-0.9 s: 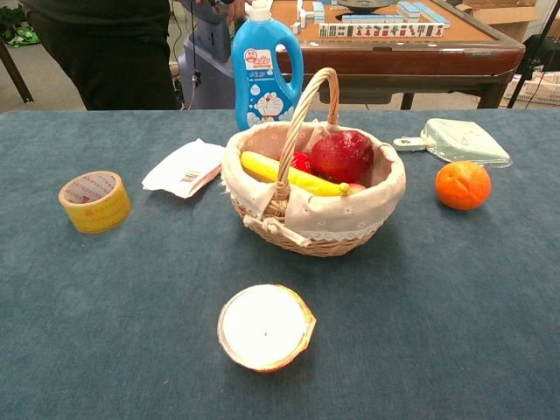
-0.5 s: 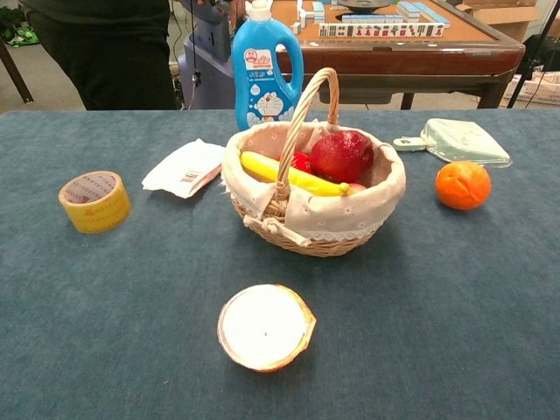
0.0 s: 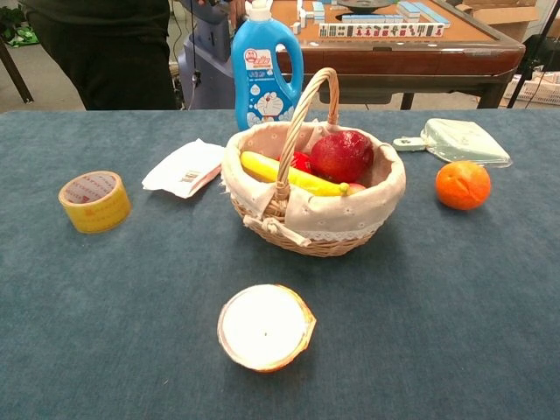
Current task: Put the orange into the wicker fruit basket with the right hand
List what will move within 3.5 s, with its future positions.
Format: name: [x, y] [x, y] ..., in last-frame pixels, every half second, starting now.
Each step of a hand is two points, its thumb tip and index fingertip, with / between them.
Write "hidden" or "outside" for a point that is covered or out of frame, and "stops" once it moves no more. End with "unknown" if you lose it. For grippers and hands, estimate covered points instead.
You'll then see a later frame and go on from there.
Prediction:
orange: [463, 185] [463, 185] [463, 185] [463, 185] [461, 184] [434, 136] [393, 123] [356, 146]
right five-fingered robot hand: outside [558, 171]/[520, 97] [514, 194]/[472, 126] [492, 207]/[456, 155] [480, 200]/[452, 161] [454, 157]/[422, 109] [417, 141]/[379, 80] [387, 155]/[342, 82]

